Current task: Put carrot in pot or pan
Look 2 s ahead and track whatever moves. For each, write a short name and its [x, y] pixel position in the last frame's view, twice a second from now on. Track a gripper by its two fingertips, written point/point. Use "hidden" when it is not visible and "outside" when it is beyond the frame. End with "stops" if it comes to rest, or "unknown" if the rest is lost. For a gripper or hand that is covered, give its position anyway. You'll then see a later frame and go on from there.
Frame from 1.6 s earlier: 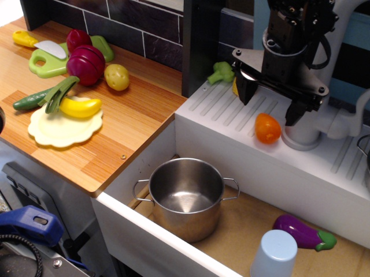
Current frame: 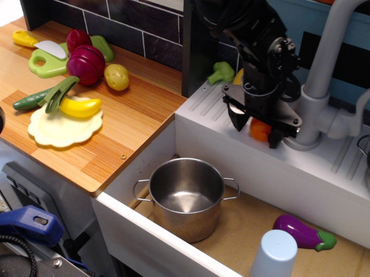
orange toy carrot: [261, 127] [247, 126] [229, 130] [201, 151] [176, 201]
black robot gripper: [239, 131]/[272, 148] [231, 134]/[258, 147] [210, 137]/[240, 152] [187, 142]/[220, 158] [176, 140]/[217, 161]

